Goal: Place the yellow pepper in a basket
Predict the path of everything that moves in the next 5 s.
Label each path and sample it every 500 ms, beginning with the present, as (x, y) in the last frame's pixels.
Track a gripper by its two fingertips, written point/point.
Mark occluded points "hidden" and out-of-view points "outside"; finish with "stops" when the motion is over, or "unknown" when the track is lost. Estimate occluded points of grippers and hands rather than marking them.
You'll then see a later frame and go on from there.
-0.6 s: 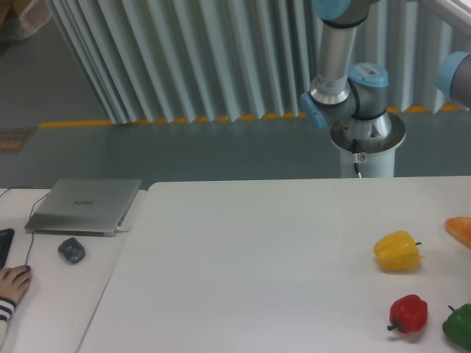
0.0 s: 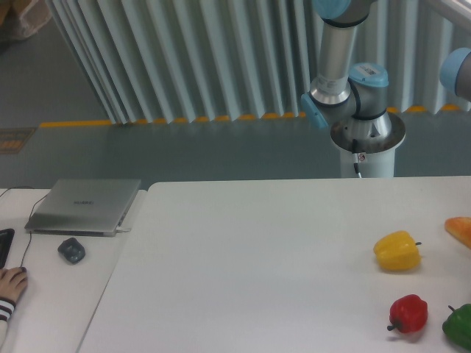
gripper: outside outside outside (460, 263)/(431, 232) (431, 249)/(409, 216) (411, 252)/(388, 220) (411, 258)/(389, 227) (413, 267)/(391, 235) (417, 254)/(408, 239) (453, 222)/(439, 210) outside

